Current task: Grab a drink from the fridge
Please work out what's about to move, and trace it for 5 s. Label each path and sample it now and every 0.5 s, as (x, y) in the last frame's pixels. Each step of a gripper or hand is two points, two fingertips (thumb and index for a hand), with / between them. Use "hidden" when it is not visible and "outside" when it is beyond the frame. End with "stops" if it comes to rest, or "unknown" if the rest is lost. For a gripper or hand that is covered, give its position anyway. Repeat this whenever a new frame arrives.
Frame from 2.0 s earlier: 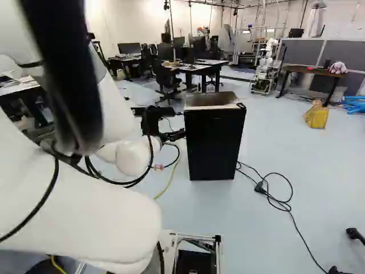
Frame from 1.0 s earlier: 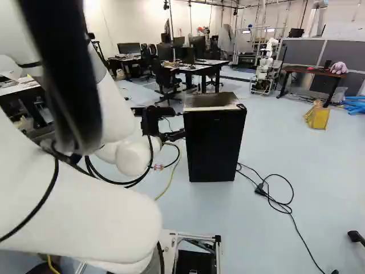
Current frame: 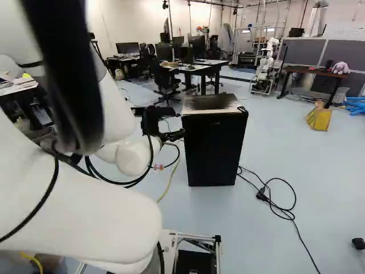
human hand on the left: outside outside outside outside outside outside (11, 214)/(21, 219) (15, 214)/(27, 221) (22, 213)/(35, 221) (30, 213)/(43, 219) (33, 211)/(44, 218)

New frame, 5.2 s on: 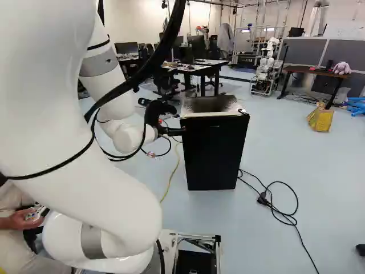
black gripper with orange fingertips: (185, 129)/(161, 120) (185, 133)/(163, 124) (185, 134)/(164, 125) (185, 135)/(166, 125) (185, 135)/(167, 126) (184, 135)/(167, 126) (184, 132)/(167, 124) (185, 130)/(169, 121) (187, 128)/(172, 119) (190, 128)/(175, 119) (192, 128)/(178, 119)

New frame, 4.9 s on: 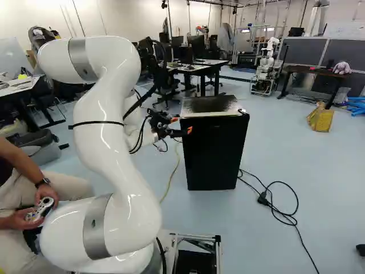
black mini fridge door: (213, 152) (213, 152) (213, 152) (213, 152) (213, 154) (214, 157) (214, 158) (215, 159) (215, 160) (216, 162) (218, 165)
black gripper with orange fingertips: (192, 128)/(177, 119) (193, 128)/(178, 119) (194, 129)/(179, 119) (196, 130)/(180, 120) (197, 131)/(182, 121) (197, 132)/(182, 123) (198, 135)/(183, 125) (199, 138)/(184, 128) (201, 142)/(185, 131) (203, 146)/(187, 135) (209, 154)/(192, 140)

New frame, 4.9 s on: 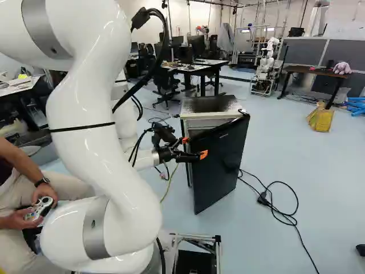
black mini fridge door: (217, 164) (221, 168) (225, 171) (231, 174) (236, 175) (242, 176) (250, 176) (257, 177) (261, 176) stops
black gripper with orange fingertips: (208, 152)/(190, 139) (215, 160)/(199, 144) (224, 171)/(211, 151) (233, 178)/(223, 155) (241, 182)/(233, 157) (251, 184)/(245, 158) (262, 186)/(258, 158) (272, 187)/(271, 158) (275, 185)/(272, 157) (268, 179)/(260, 153) (262, 173)/(248, 150)

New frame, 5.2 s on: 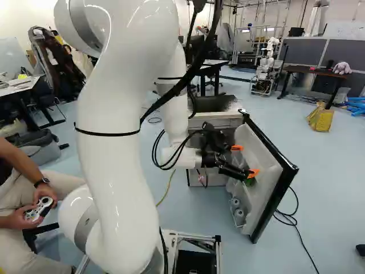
black gripper with orange fingertips: (259, 171)/(244, 148) (246, 161)/(229, 143) (232, 151)/(215, 139) (219, 149)/(200, 138) (210, 152)/(189, 140) (207, 155)/(185, 144) (206, 157)/(184, 145) (206, 155)/(184, 144) (206, 154)/(184, 143) (209, 154)/(186, 143) (212, 154)/(190, 143)

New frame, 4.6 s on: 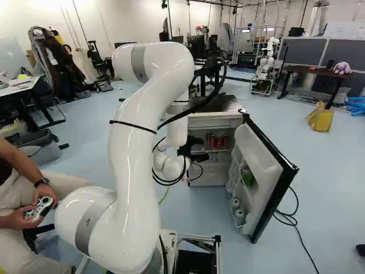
black gripper with orange fingertips: (209, 154)/(187, 143) (213, 154)/(190, 143) (215, 153)/(193, 143) (217, 152)/(194, 143) (219, 152)/(195, 144) (220, 151)/(196, 144) (222, 150)/(198, 144) (223, 150)/(199, 144) stops
human hand on the left: (36, 207)/(44, 217) (36, 207)/(44, 217) (37, 207)/(44, 217) (37, 208)/(45, 219) (37, 212)/(47, 223) (40, 217)/(48, 228) stops
human hand on the right: (34, 204)/(54, 207) (35, 204)/(54, 207) (35, 204)/(54, 207) (36, 205)/(55, 207) (39, 208)/(57, 210) (41, 213)/(59, 215) stops

